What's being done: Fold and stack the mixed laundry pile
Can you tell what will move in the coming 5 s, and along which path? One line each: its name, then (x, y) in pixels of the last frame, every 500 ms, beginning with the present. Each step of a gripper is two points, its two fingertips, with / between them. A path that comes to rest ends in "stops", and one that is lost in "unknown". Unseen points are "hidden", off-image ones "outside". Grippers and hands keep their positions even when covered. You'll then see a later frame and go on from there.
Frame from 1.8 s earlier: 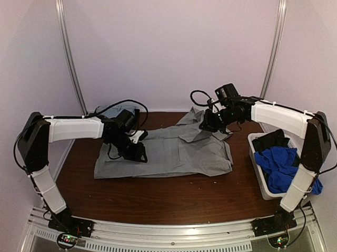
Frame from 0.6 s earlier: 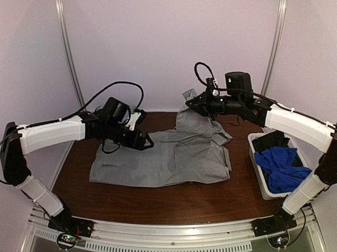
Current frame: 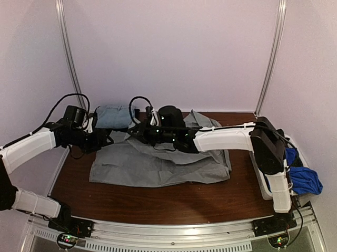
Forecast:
robot's left gripper: (101, 148)/(113, 142) (96, 154)/(110, 148) (126, 149)/(141, 149) (140, 157)/(158, 165) (107, 166)/(126, 171) (109, 178)/(124, 175) (104, 188)/(117, 185) (117, 181)/(118, 180) (145, 117)/(145, 116) (174, 94)/(175, 94) (137, 134)/(138, 134)
robot's right gripper: (128, 131)/(129, 133) (153, 137)/(166, 141) (204, 161)/(216, 163) (204, 164)/(216, 166) (208, 168)/(219, 168) (207, 166)/(218, 166) (207, 164)/(217, 164) (208, 163)/(218, 164) (214, 153)/(223, 154) (217, 145)/(225, 146) (217, 156)/(226, 157)

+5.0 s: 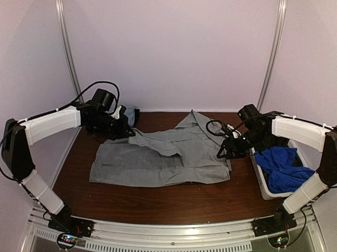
grey long-sleeved shirt: (166, 155) (166, 155) (166, 155) (166, 155) (167, 156) (170, 158) (173, 162) (173, 162) (170, 164) (169, 167) (169, 168)
robot's left gripper: (134, 136)/(135, 135) (116, 154)/(123, 152) (102, 163)/(111, 161) (89, 176)/(103, 171) (87, 186)/(96, 181) (87, 178)/(87, 178) (90, 184)/(98, 179) (97, 182)/(97, 182) (87, 181)/(88, 181) (91, 158)/(100, 154) (102, 173)/(109, 172)
robot's right gripper: (217, 157)/(226, 158) (221, 169)/(229, 170) (225, 176)/(233, 177) (224, 178)/(230, 179) (228, 180)/(228, 180) (234, 180)/(234, 180) (236, 190)/(236, 190) (236, 190)/(236, 190) (234, 196)/(234, 196) (219, 168)/(226, 168) (207, 177)/(212, 177)

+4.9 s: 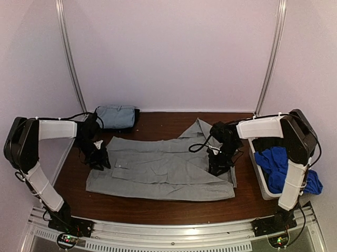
grey long-sleeved shirt: (169, 167) (170, 175) (171, 174) (172, 173) (172, 173) (171, 173) (172, 170) (171, 169) (167, 172) (161, 178) (157, 184)
robot's left gripper: (104, 169)/(110, 168) (94, 182)/(103, 180) (99, 149)/(111, 145) (104, 144)/(116, 140) (104, 143)/(113, 142) (109, 141)/(117, 139) (116, 143)/(118, 143) (117, 139)/(117, 139) (109, 135)/(109, 135) (97, 146)/(97, 146) (93, 148)/(94, 148)
robot's right gripper: (209, 176)/(214, 176) (211, 186)/(220, 185) (211, 134)/(223, 135) (224, 141)/(238, 141) (221, 141)/(230, 142) (212, 124)/(212, 124) (206, 89)/(206, 89) (205, 92)/(205, 92) (204, 102)/(204, 102) (202, 140)/(202, 141) (201, 169)/(201, 170)

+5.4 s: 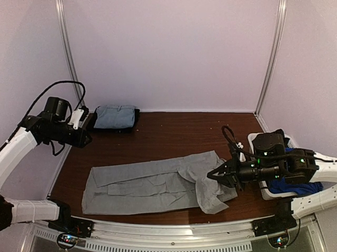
grey long-sleeved shirt: (158, 186) (158, 186) (161, 176) (162, 164) (162, 163) (163, 164) (163, 165) (162, 163) (161, 161) stops
robot's left gripper: (86, 139)/(92, 141) (106, 169)/(109, 169) (119, 167)/(121, 166) (120, 138)/(124, 137) (118, 146)/(123, 147) (115, 145)/(121, 145) (112, 145)/(119, 145) (110, 142)/(120, 143) (129, 136)/(138, 142) (164, 137)/(170, 143) (177, 129)/(177, 129)
robot's right gripper: (207, 176)/(207, 177) (198, 168)/(198, 168) (195, 160)/(195, 160) (199, 135)/(199, 136) (222, 167)/(232, 176) (200, 194)/(217, 190) (198, 206)/(208, 200) (189, 154)/(189, 154) (193, 135)/(193, 136) (188, 131)/(188, 131) (192, 127)/(193, 128)

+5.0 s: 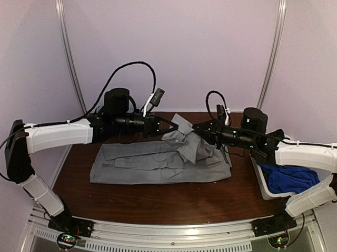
robot's left gripper: (177, 127)/(177, 127) (183, 141)/(183, 141) (182, 186)/(182, 187) (184, 162)/(184, 162) (149, 130)/(149, 130) (127, 148)/(127, 148) (122, 147)/(122, 147) (159, 121)/(159, 121) (216, 170)/(216, 170) (211, 178)/(211, 178) (218, 168)/(218, 168)
robot's right gripper: (193, 126)/(193, 128) (220, 117)/(226, 127) (202, 138)/(209, 142) (191, 163)/(198, 165) (196, 119)/(205, 123) (197, 129)/(207, 133) (193, 140)/(201, 142) (199, 129)/(208, 132) (214, 118)/(221, 121) (193, 145)/(197, 146) (196, 163)/(198, 162)

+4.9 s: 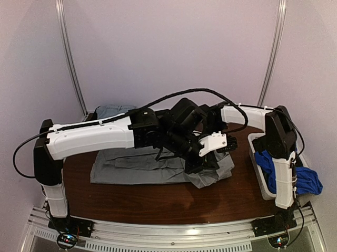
grey long-sleeved shirt: (163, 162) (164, 163) (170, 168) (172, 170) (172, 170) (172, 170) (173, 170) (173, 170) (173, 170) (171, 167) (166, 159)
robot's left gripper: (218, 168)/(218, 168) (215, 173)/(215, 173) (186, 161)/(190, 170) (176, 163)/(179, 161) (183, 159)/(187, 155) (182, 160)/(187, 156) (187, 154)/(190, 151) (179, 161)/(179, 161) (157, 151)/(162, 149) (131, 168)/(136, 167) (132, 144)/(138, 144)
robot's right gripper: (193, 160)/(196, 160) (206, 165)/(210, 164) (210, 155)/(217, 155) (201, 151)/(206, 152) (196, 152)/(200, 153) (191, 157)/(194, 158) (193, 161)/(195, 162) (194, 161)/(196, 161) (188, 149)/(190, 149) (187, 157)/(190, 158) (181, 135)/(186, 137)

